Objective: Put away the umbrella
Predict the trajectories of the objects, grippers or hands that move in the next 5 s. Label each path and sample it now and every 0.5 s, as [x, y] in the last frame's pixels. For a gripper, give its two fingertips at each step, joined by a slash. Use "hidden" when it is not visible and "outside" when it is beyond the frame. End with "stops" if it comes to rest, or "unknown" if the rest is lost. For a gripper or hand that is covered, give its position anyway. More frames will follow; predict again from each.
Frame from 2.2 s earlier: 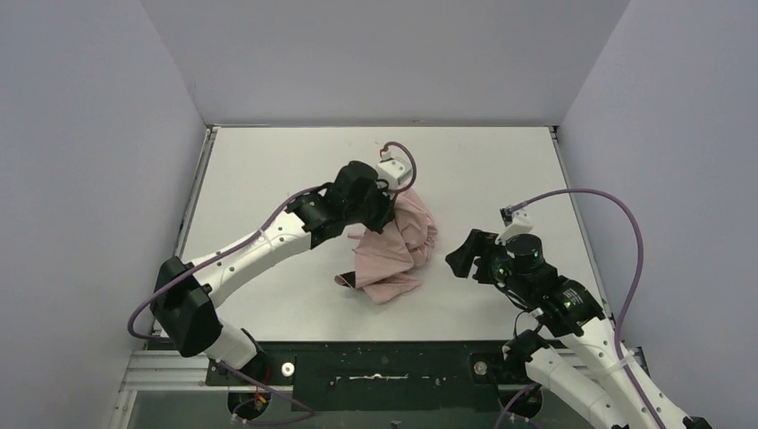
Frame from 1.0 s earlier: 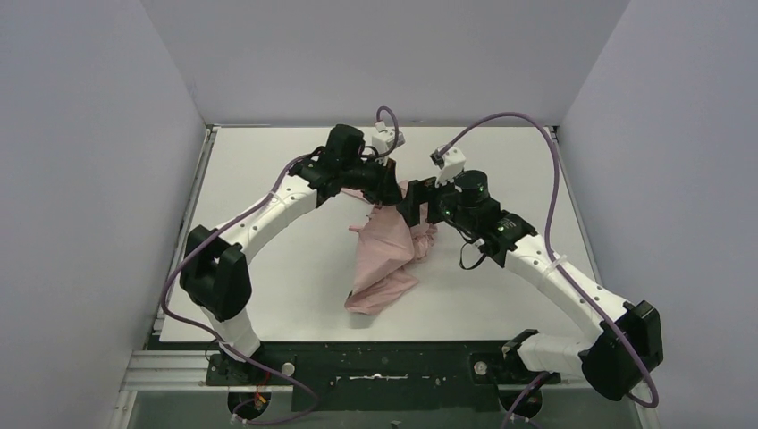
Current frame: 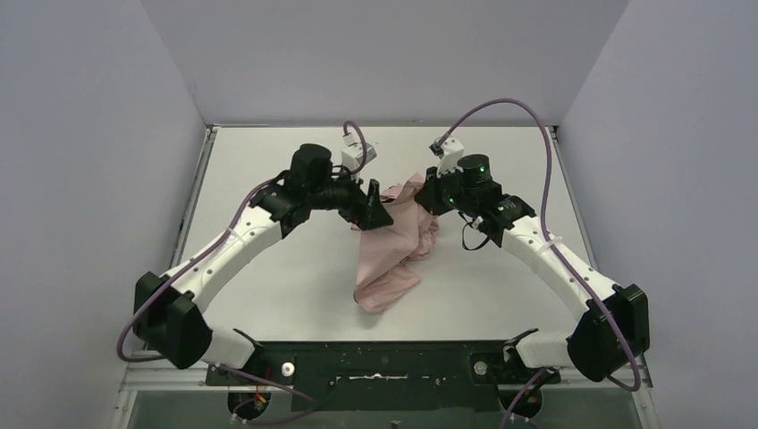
pink folding umbrella: [396, 242] [401, 232] [403, 232] [404, 232] [409, 228] [412, 236] [404, 237] [402, 241] stops
robot's left gripper: [376, 208]/[393, 221] [357, 270]/[383, 285] [358, 277]/[385, 284] [383, 258]/[383, 258] [413, 245]/[413, 245] [422, 281]/[422, 281] [369, 233]/[369, 233] [355, 269]/[381, 284] [343, 283]/[374, 292] [355, 280]/[376, 285] [381, 274]/[382, 274]
robot's right gripper: [416, 197]/[416, 197] [419, 189]/[419, 189] [418, 189]/[418, 189] [419, 197]/[419, 197] [417, 200]/[417, 200] [424, 201]/[424, 201] [424, 222]/[424, 222] stops

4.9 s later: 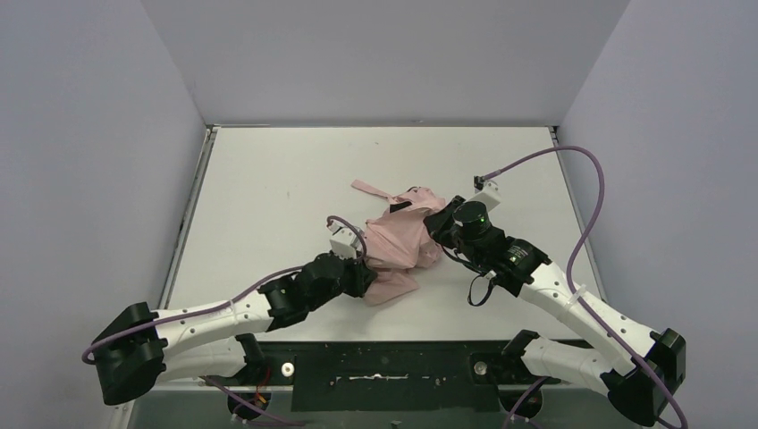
pink folding umbrella: [402, 242] [411, 251] [415, 251] [409, 257] [405, 261] [406, 261] [401, 262] [403, 264] [406, 265] [408, 266] [414, 268]
robot's left gripper: [376, 273]/[377, 274] [410, 312]/[411, 313] [405, 346]/[408, 357] [392, 324]/[404, 350] [357, 318]/[376, 339] [352, 286]/[376, 306] [343, 263]/[371, 275] [347, 254]/[376, 266] [352, 231]/[382, 234] [364, 242]/[390, 245] [381, 250]/[400, 253]
robot's right gripper: [426, 221]/[426, 221] [428, 220]/[428, 220] [435, 220]/[435, 220] [429, 231]/[432, 232] [408, 270]/[421, 260] [451, 245]/[456, 245] [412, 287]/[414, 286] [408, 316]/[417, 313] [414, 283]/[420, 282] [411, 310]/[412, 310] [432, 304]/[432, 304]

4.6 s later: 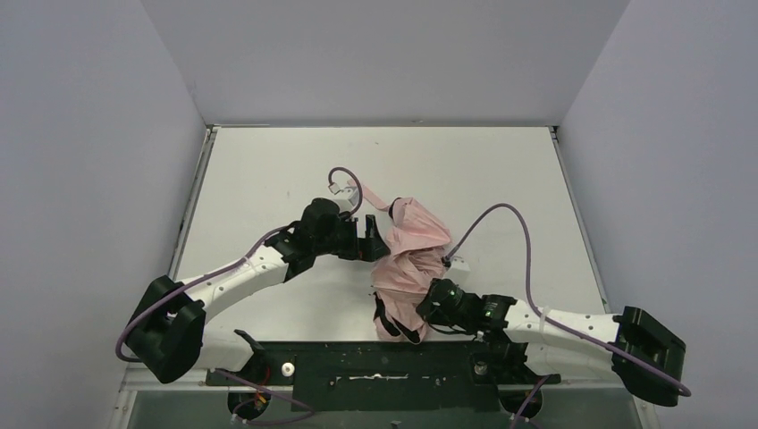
robot's left gripper: [364, 248]/[390, 251] [387, 250]/[402, 253] [399, 248]/[412, 251] [401, 255]/[408, 256] [405, 237]/[405, 237] [405, 249]/[405, 249] [400, 313]/[400, 313] [402, 332]/[402, 332] [400, 335]/[406, 341] [374, 314]/[393, 330] [343, 239]/[368, 240]
robot's right gripper: [417, 310]/[417, 310] [431, 306]/[431, 306] [425, 305]/[425, 305] [423, 304]/[423, 304] [423, 304]/[423, 304] [419, 298]/[419, 298] [422, 288]/[424, 289] [426, 271]/[426, 271] [396, 297]/[396, 297] [409, 312]/[409, 312] [410, 311]/[410, 311]

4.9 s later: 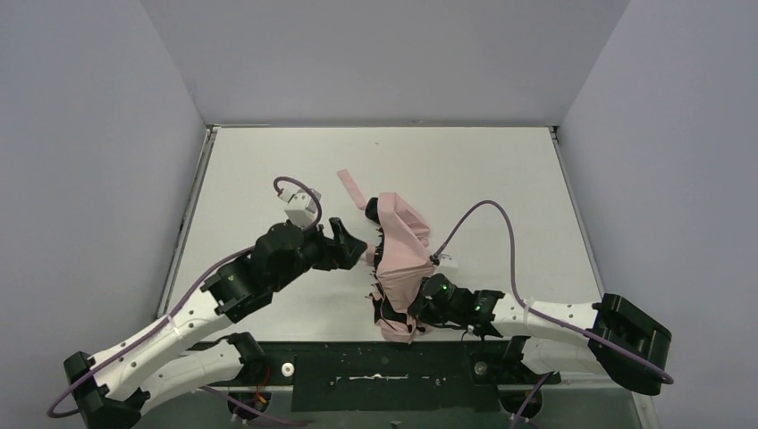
pink folding umbrella: [400, 264] [400, 264] [400, 264] [392, 257] [381, 248] [382, 254] [386, 264] stops
robot's left gripper: [340, 243]/[366, 245] [375, 220]/[396, 218] [391, 213]/[399, 212] [397, 193]/[397, 193] [390, 239]/[390, 239] [398, 308]/[398, 308] [395, 329]/[395, 329] [397, 334]/[397, 334] [376, 288]/[393, 296] [347, 202]/[368, 196] [367, 204]/[385, 199]
robot's right gripper: [410, 311]/[410, 311] [410, 311]/[410, 311] [409, 311]/[409, 311] [403, 305]/[403, 305] [390, 294]/[390, 294] [403, 286]/[405, 287] [401, 276]/[401, 276] [386, 301]/[386, 301] stops

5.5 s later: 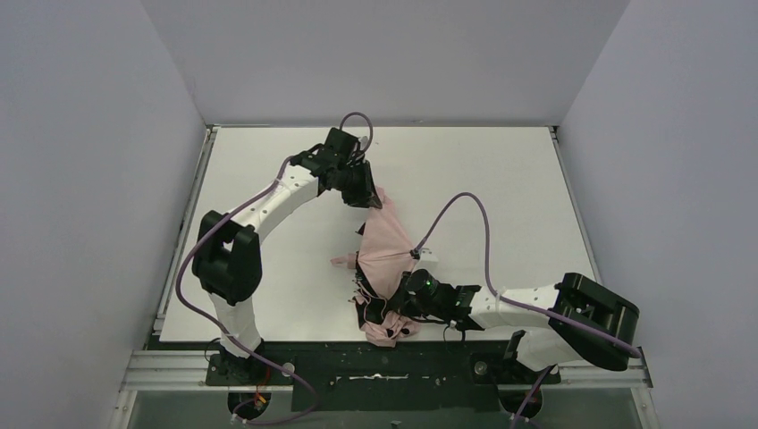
pink folding umbrella: [385, 270] [380, 255] [383, 255] [390, 269] [396, 283] stops
robot's left gripper: [381, 206]/[381, 206] [385, 188]/[385, 188] [390, 250]/[390, 250] [392, 298]/[392, 298] [402, 312]/[402, 312] stops
robot's right gripper: [391, 304]/[391, 304] [385, 286]/[385, 286] [385, 270]/[385, 270] [402, 276]/[406, 277] [418, 273]/[420, 273] [399, 284]/[406, 284] [394, 295]/[402, 295] [403, 307]/[403, 307] [415, 319]/[423, 319] [389, 284]/[399, 284] [381, 276]/[389, 276]

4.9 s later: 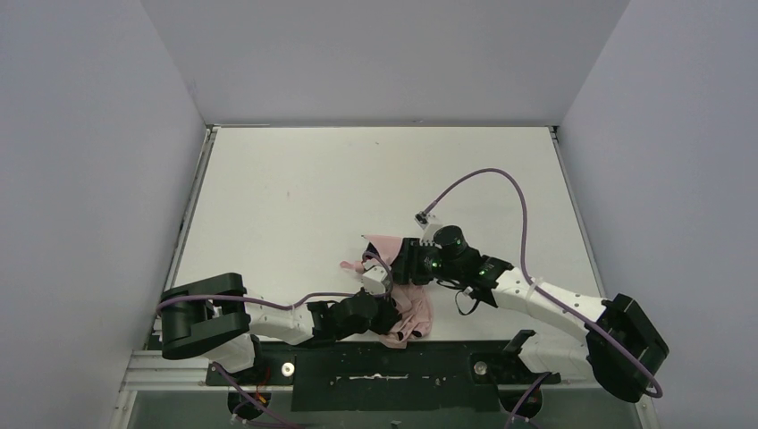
robot's left gripper: [402, 317]/[402, 317] [402, 317]/[402, 317] [402, 317]/[402, 317] [403, 318]/[403, 318] [403, 319]/[403, 319] [403, 319]/[403, 319] [403, 324]/[405, 325] [376, 301]/[391, 309] [341, 256]/[365, 257] [362, 213]/[388, 229] [377, 228]/[392, 244]
robot's right gripper: [382, 277]/[391, 276] [386, 278]/[386, 278] [415, 313]/[415, 313] [426, 362]/[434, 360] [434, 313]/[435, 313] [398, 289]/[398, 289] [401, 306]/[401, 306] [402, 309]/[402, 309] [402, 310]/[402, 310] [405, 293]/[405, 293] [404, 288]/[404, 288]

